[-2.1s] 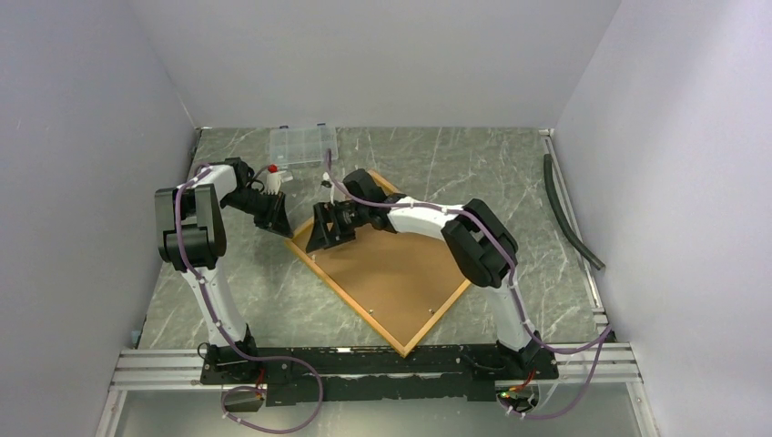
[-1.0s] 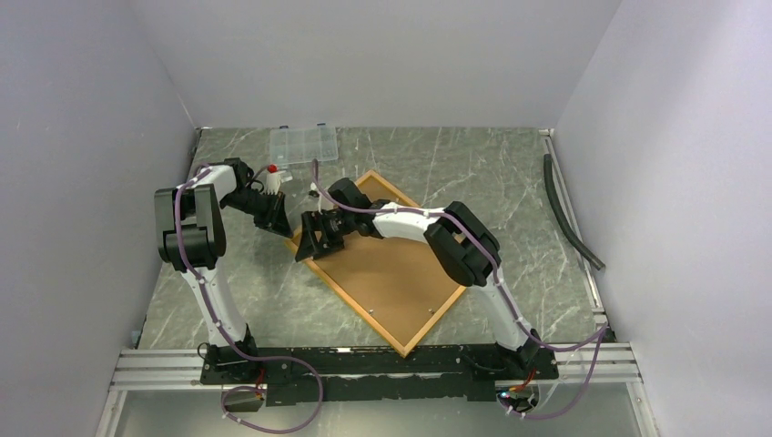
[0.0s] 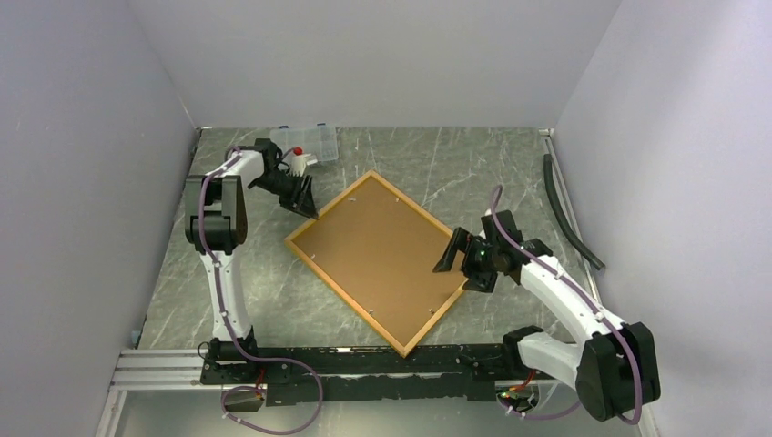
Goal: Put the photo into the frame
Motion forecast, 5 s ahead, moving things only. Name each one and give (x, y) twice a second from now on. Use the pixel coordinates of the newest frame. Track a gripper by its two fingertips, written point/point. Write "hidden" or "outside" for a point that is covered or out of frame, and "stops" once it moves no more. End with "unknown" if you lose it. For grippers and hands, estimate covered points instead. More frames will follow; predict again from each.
robot's left gripper: (311, 216)/(318, 217) (312, 226)/(315, 227) (298, 262)/(301, 263) (289, 249)/(294, 249) (302, 247)/(306, 245) stops
robot's right gripper: (435, 269)/(463, 285) (437, 275)/(464, 293) (438, 229)/(465, 245) (432, 194)/(460, 208) (328, 206)/(351, 205) (302, 228)/(321, 224) (295, 240)/(312, 235) (293, 241)/(309, 236) (297, 244)/(313, 239) (300, 246)/(315, 241) (301, 248)/(315, 245)

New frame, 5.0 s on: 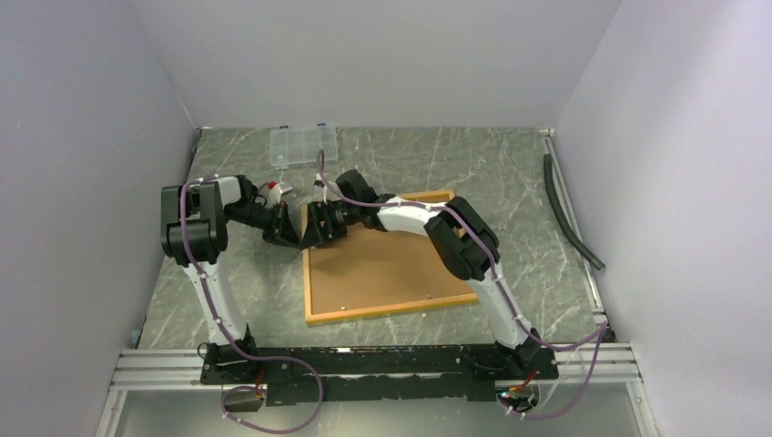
yellow wooden picture frame with photo: (386, 251) (386, 251) (386, 251) (386, 251) (386, 251) (386, 251) (386, 251) (386, 251) (386, 251) (386, 251) (402, 254)
robot's left gripper: (304, 246)/(304, 246) (303, 246)/(303, 246) (304, 245)/(304, 245) (304, 245)/(304, 245) (304, 245)/(304, 245) (304, 245)/(304, 245) (304, 245)/(304, 245) (296, 239)/(299, 238) (266, 216)/(284, 215) (233, 208)/(261, 213) (233, 206)/(261, 209)
robot's right gripper: (301, 248)/(315, 245) (298, 247)/(313, 246) (293, 245)/(308, 245) (294, 246)/(310, 246) (298, 249)/(315, 249) (294, 244)/(311, 245) (292, 245)/(309, 245) (315, 250)/(333, 239) (377, 304)/(391, 278) (379, 313)/(387, 291) (377, 302)/(377, 301)

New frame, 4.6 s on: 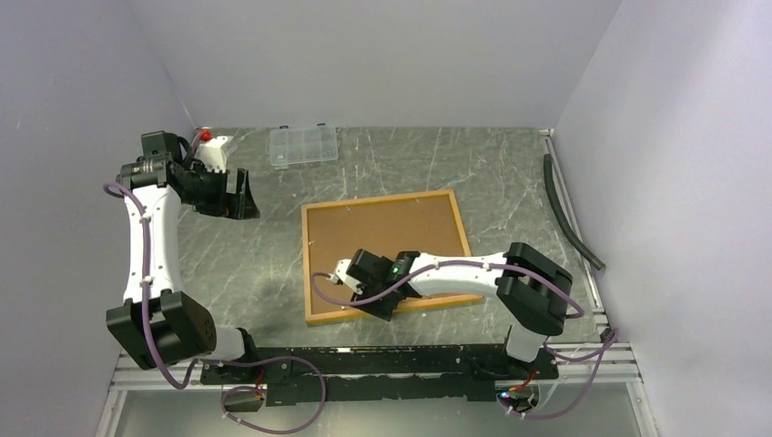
yellow wooden picture frame with photo: (386, 251) (409, 255) (384, 241) (363, 235) (361, 230) (363, 225) (361, 217) (360, 210) (383, 200) (414, 188) (423, 185)
robot's left gripper: (231, 209)/(259, 213) (242, 208)/(266, 214) (265, 234)/(278, 267) (280, 220)/(280, 255) (291, 232)/(287, 248) (295, 224)/(294, 231) (295, 214)/(294, 221) (295, 211)/(294, 219) (292, 189)/(295, 228) (252, 162)/(270, 197) (267, 183)/(283, 205)
robot's right gripper: (381, 313)/(387, 294) (370, 297)/(370, 296) (339, 276)/(340, 274) (320, 252)/(321, 251) (318, 252)/(319, 251) (323, 235)/(331, 224) (357, 240)/(363, 209) (356, 236)/(360, 211) (349, 218)/(351, 208) (374, 172)/(379, 166) (437, 147)/(443, 146)

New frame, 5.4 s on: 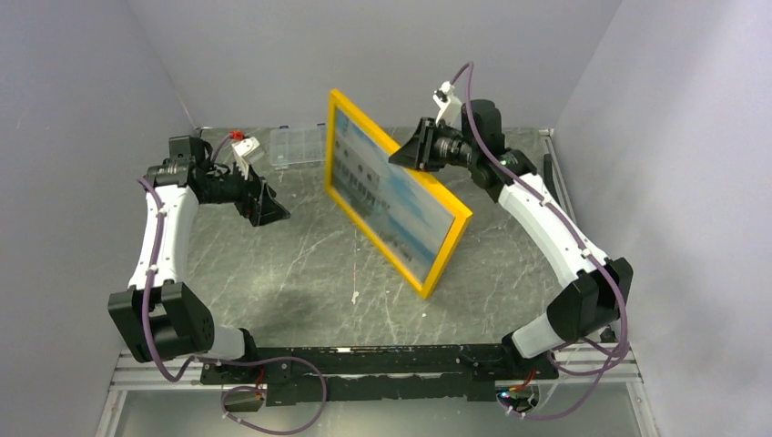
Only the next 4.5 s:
yellow wooden picture frame with photo: (390, 198) (398, 210) (397, 233) (396, 237) (389, 242) stops
robot's left gripper: (276, 195)/(290, 213) (278, 215)/(291, 229) (284, 231)/(299, 247) (283, 234)/(299, 246) (280, 232)/(299, 242) (274, 231)/(294, 238) (269, 219)/(292, 225) (264, 217)/(290, 223) (254, 222)/(282, 225) (250, 216)/(278, 218)
robot's right gripper: (393, 157)/(399, 158) (423, 167)/(427, 169) (440, 204)/(444, 206) (440, 215)/(444, 218) (433, 217)/(439, 220) (429, 226)/(453, 238) (478, 196)/(509, 211) (514, 224)/(545, 241) (505, 221)/(537, 233) (502, 209)/(535, 219)

